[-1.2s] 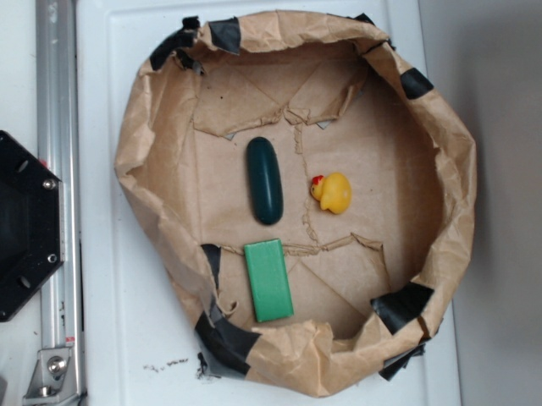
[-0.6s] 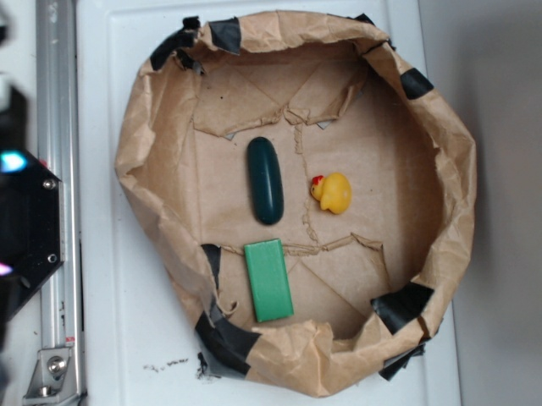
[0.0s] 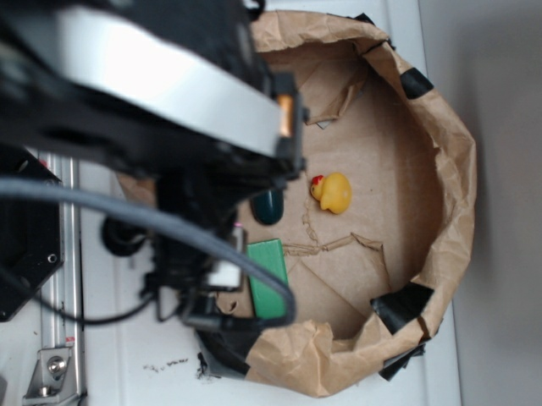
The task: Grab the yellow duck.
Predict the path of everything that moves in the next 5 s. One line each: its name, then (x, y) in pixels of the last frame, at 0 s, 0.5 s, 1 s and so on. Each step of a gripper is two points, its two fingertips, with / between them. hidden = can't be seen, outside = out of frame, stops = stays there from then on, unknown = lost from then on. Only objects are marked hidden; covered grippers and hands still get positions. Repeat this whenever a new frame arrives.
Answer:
green rectangular block: (268, 280) (268, 280) (268, 280) (268, 280) (263, 281) (249, 284) (235, 288) stops
robot's right gripper: (242, 119)/(236, 240) (294, 127)/(293, 222) (324, 156)/(316, 235) (345, 188)/(333, 263) (359, 192)/(348, 267) (358, 180)/(349, 253) (323, 142)/(320, 219) (328, 151)/(326, 230) (345, 186)/(341, 262) (331, 185)/(327, 258) (318, 181)/(317, 253)

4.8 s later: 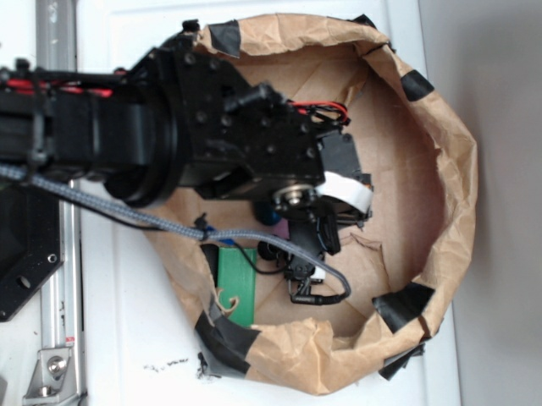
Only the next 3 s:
dark green toy cucumber: (265, 180) (243, 187) (221, 194) (211, 197) (207, 199) (204, 200) (202, 201)
robot's right gripper: (321, 183)/(319, 255) (302, 161)/(305, 232) (281, 117)/(292, 192) (296, 135)/(302, 209) (293, 156)/(295, 217) (289, 170)/(289, 221) (307, 152)/(309, 211)

